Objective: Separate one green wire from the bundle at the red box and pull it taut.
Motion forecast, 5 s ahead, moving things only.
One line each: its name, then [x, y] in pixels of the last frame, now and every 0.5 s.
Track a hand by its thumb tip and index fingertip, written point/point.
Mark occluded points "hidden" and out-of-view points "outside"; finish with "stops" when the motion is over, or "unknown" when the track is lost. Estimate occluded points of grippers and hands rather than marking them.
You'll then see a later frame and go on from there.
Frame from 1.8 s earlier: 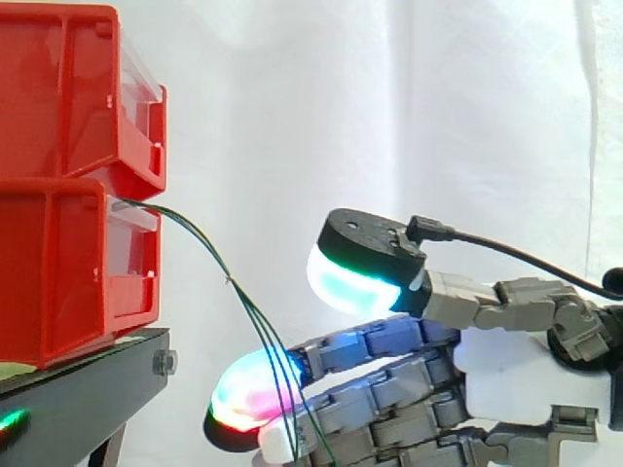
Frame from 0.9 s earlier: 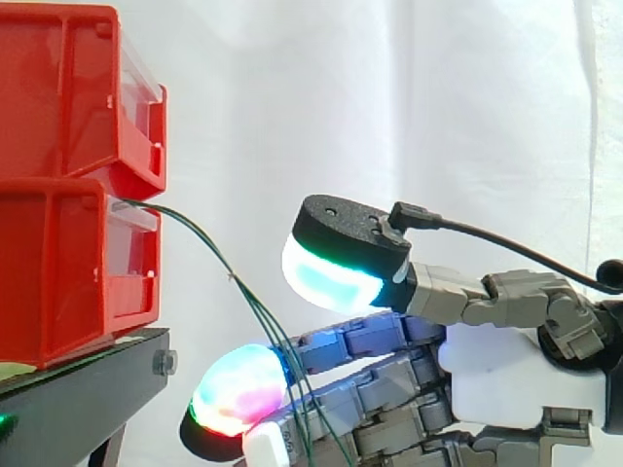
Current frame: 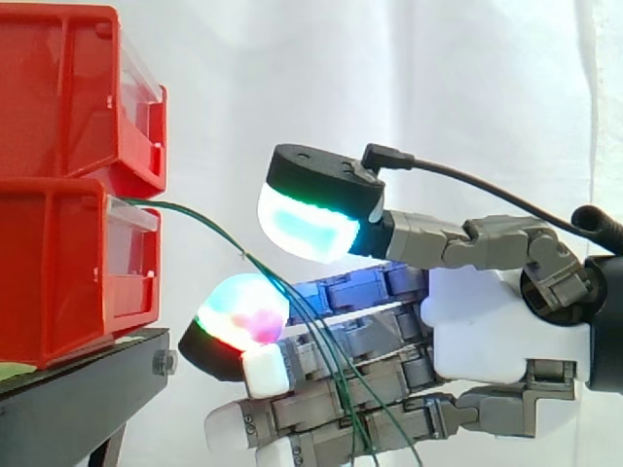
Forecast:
green wire: [300, 296] [305, 295] [310, 294] [316, 286] [320, 279] [318, 277] [310, 276] [314, 275] [321, 272] [321, 284] [324, 284]
green wire: [291, 297] [297, 294] [303, 291] [309, 284] [315, 278] [313, 274] [307, 276] [310, 275] [315, 274] [316, 283] [319, 283]
green wire with small tag: [286, 296] [292, 293] [298, 290] [304, 282] [310, 275] [311, 274] [304, 274] [306, 274] [311, 274] [312, 281] [314, 280]
five-fingered robot hand: [271, 222]/[214, 304] [269, 225]/[213, 288] [267, 228]/[212, 273] [268, 214]/[215, 263] [268, 212]/[226, 259] [268, 233]/[232, 255] [272, 225]/[235, 265] [272, 224]/[239, 266] [271, 227]/[243, 265] [282, 231]/[256, 279] [282, 239]/[254, 274]

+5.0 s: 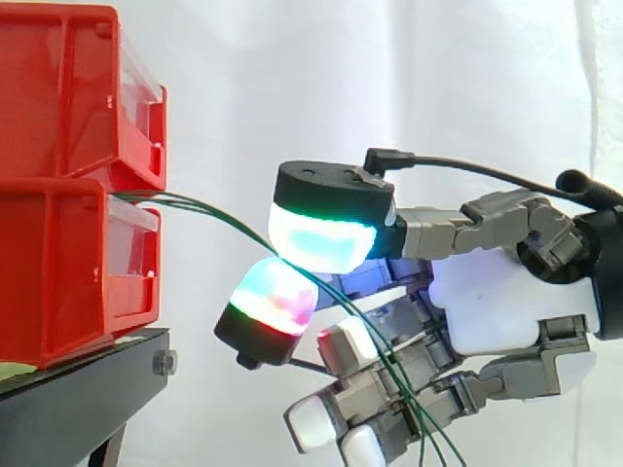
green wire: [324, 284] [357, 265] [390, 246] [401, 234] [390, 227] [382, 225] [384, 218] [379, 209] [399, 209] [426, 211] [455, 210]
green wire: [319, 283] [350, 263] [381, 243] [390, 228] [378, 223] [365, 222] [365, 215] [361, 201] [383, 207] [414, 218] [433, 237]
green wire with small tag: [314, 280] [344, 260] [374, 240] [380, 223] [368, 218] [355, 218] [354, 215] [351, 201] [343, 211] [334, 228] [320, 242]
five-fingered robot hand: [282, 239]/[254, 274] [299, 209]/[274, 250] [316, 178]/[293, 227] [323, 164]/[291, 204] [317, 162]/[280, 198] [312, 164]/[276, 198] [312, 140]/[274, 193] [308, 145]/[274, 183] [343, 160]/[315, 192] [390, 175]/[366, 206] [449, 190]/[427, 220]

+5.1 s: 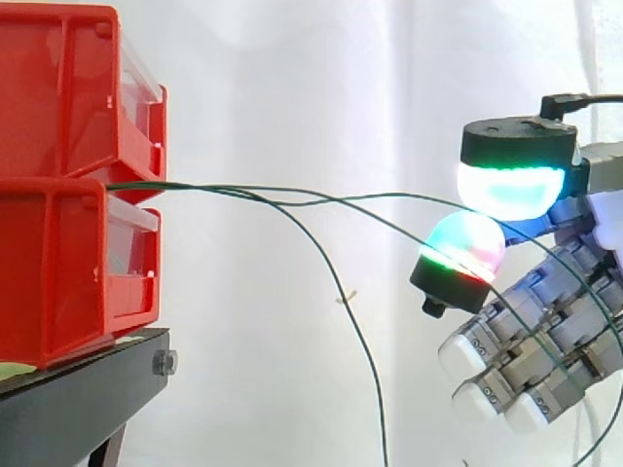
green wire: [462, 207] [452, 163] [433, 153] [406, 187] [394, 198] [397, 191] [409, 211] [404, 202] [404, 200] [407, 201] [410, 200]
green wire: [428, 246] [368, 239] [309, 242] [275, 256] [277, 259] [280, 258] [279, 256] [281, 256] stops
green wire with small tag: [313, 241] [313, 247] [295, 254] [267, 264] [269, 268] [273, 266] [272, 266] [272, 264] [275, 262] stops
five-fingered robot hand: [471, 193]/[447, 224] [450, 145]/[424, 172] [426, 133]/[400, 156] [401, 167]/[370, 187] [389, 173]/[352, 200] [391, 157]/[352, 200] [389, 152]/[352, 199] [375, 145]/[347, 191] [372, 150]/[352, 191] [373, 160]/[360, 194] [377, 166]/[364, 195]

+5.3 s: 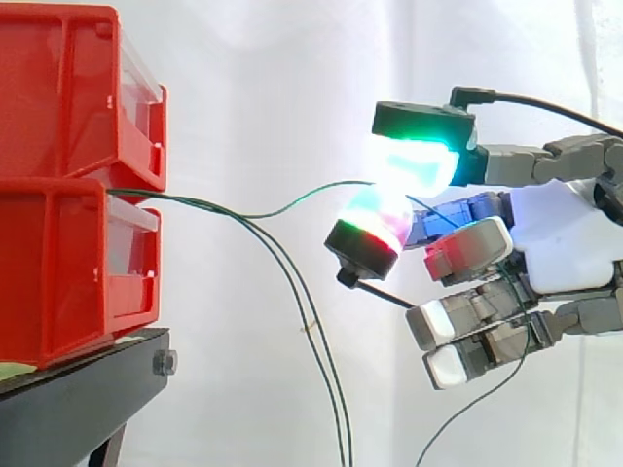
green wire: [412, 198] [413, 203] [410, 213] [407, 222] [408, 223] [410, 224] [412, 246] [414, 263] stops
green wire: [283, 253] [276, 256] [280, 257] [284, 258] [280, 258] [276, 259] [275, 263] stops
five-fingered robot hand: [381, 168]/[366, 195] [386, 148]/[362, 198] [387, 172]/[365, 211] [388, 195]/[368, 222] [384, 196]/[369, 222] [381, 196]/[371, 222] [391, 224]/[382, 249] [399, 244]/[389, 268] stops

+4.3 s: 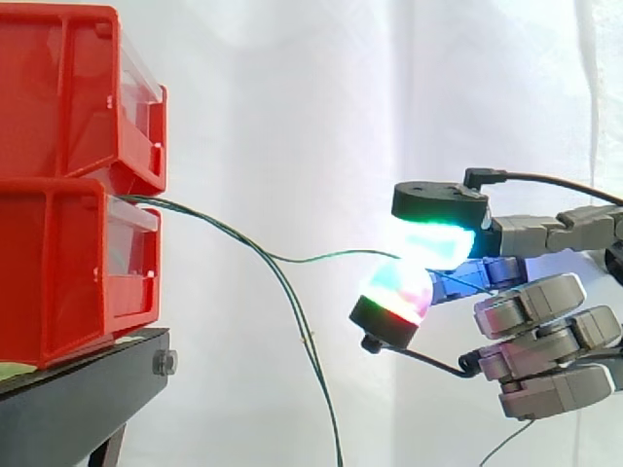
green wire: [414, 263] [416, 264] [418, 265] [419, 265] [420, 259] [429, 233] [432, 219] [441, 219] [444, 220] [443, 211] [445, 209]
green wire: [276, 268] [276, 267] [275, 266] [275, 266] [280, 265] [301, 263] [300, 257] stops
green wire with small tag: [273, 269] [272, 268] [272, 268] [272, 268] [276, 267] [296, 265] [296, 259] stops
five-fingered robot hand: [401, 245]/[389, 267] [401, 245]/[389, 267] [401, 245]/[389, 267] [401, 245]/[389, 267] [408, 238]/[395, 263] [440, 207]/[425, 244] [448, 190]/[433, 231] [445, 192]/[438, 230] [450, 202]/[443, 231] [450, 195]/[443, 223] [452, 190]/[443, 220]

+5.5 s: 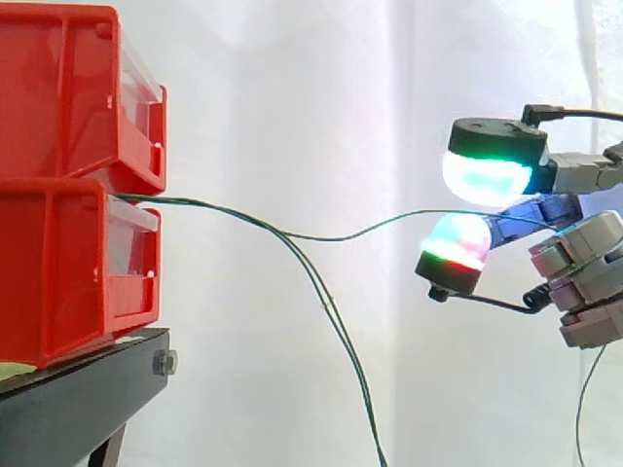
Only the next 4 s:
green wire: [448, 211] [453, 215] [455, 223] stops
five-fingered robot hand: [455, 181]/[445, 221] [462, 195]/[453, 226] [467, 208]/[459, 233] stops

